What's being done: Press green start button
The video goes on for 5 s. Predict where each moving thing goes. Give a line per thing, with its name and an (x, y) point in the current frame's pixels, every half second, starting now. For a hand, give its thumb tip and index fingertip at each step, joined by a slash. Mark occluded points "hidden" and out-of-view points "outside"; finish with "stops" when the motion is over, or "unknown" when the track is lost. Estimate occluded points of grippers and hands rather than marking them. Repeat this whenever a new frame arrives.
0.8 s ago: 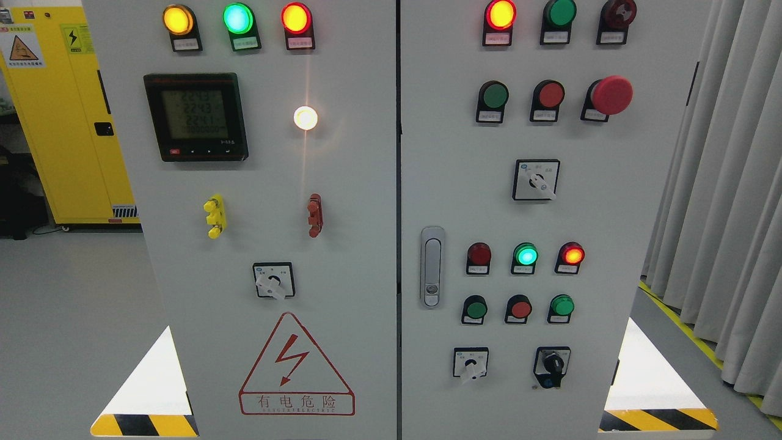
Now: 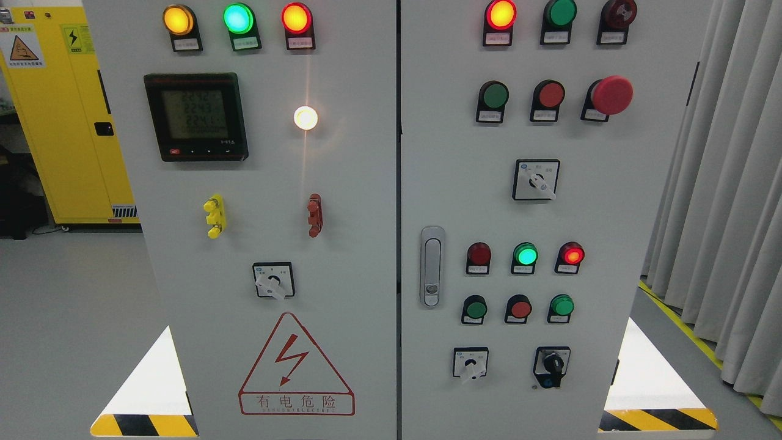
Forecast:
right robot hand: outside outside outside outside outside (491, 439)/(477, 431) (489, 435)/(475, 398) (486, 424)/(473, 343) (488, 404)/(474, 333) (491, 384)/(475, 324) (494, 367)/(475, 316)

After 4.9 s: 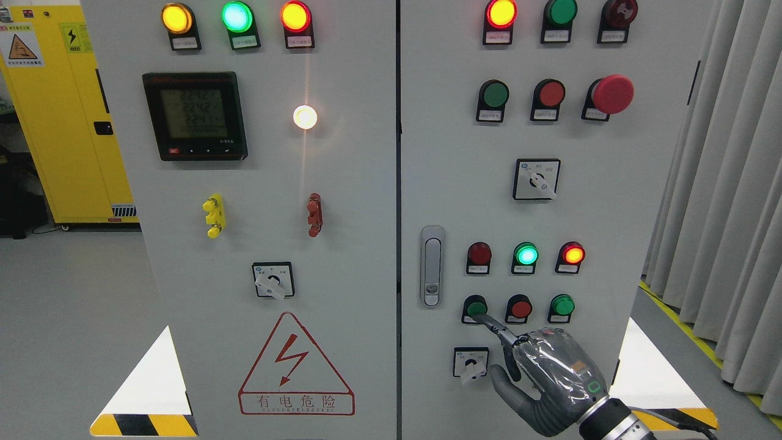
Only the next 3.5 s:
right robot hand: (494, 368)/(475, 317) (495, 365)/(474, 316) (496, 363)/(473, 316) (498, 359)/(472, 315) (499, 358)/(472, 315) (499, 357)/(472, 315) (505, 361)/(480, 316) (511, 369)/(489, 317)

